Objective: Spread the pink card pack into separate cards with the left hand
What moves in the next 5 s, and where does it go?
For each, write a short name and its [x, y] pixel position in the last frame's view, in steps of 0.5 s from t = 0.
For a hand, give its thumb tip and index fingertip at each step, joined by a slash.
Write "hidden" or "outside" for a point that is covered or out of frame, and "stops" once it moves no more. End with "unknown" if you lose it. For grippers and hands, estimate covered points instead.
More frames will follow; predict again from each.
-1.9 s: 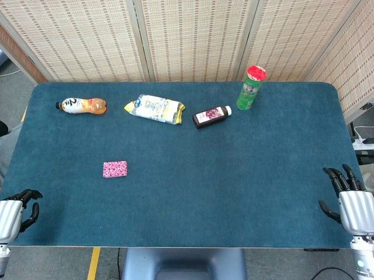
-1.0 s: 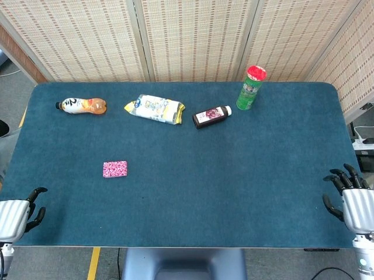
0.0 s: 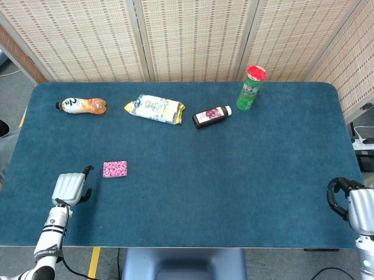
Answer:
pink patterned card: [115, 169] [115, 169] [115, 169] [115, 169] [115, 169] [115, 169] [115, 169] [116, 167] [103, 169] [88, 176] [87, 178]
left hand: [91, 189]/[93, 168] [101, 183]/[99, 162] [109, 181]/[105, 161] [114, 179]/[109, 160] [117, 178]/[112, 159] [117, 178]/[112, 158] [117, 177]/[113, 159] [118, 175]/[114, 158] [104, 177]/[100, 159] [89, 184]/[85, 166] [88, 187]/[85, 166]

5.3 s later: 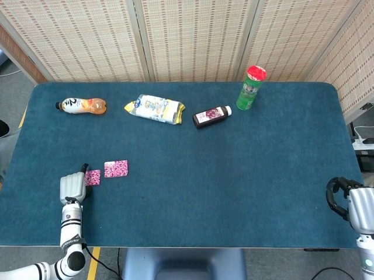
pink patterned card: [116, 169] [116, 169] [116, 169] [116, 169] [116, 169] [116, 169] [116, 169] [117, 168] [111, 177] [102, 192] [97, 201]
left hand: [89, 187]/[87, 164] [109, 180]/[107, 157] [117, 182]/[116, 159] [118, 182]/[116, 159] [120, 178]/[116, 156] [119, 177]/[115, 156] [118, 177]/[115, 158] [118, 176]/[115, 159] [112, 186]/[109, 168] [103, 201]/[101, 182] [99, 210]/[95, 190]

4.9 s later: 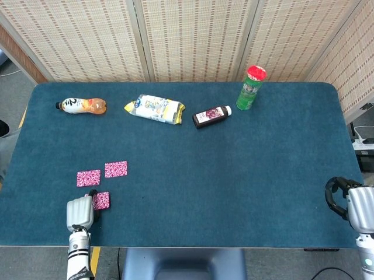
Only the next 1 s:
left hand: [99, 210]/[96, 191] [98, 212]/[93, 187] [81, 201]/[79, 181]

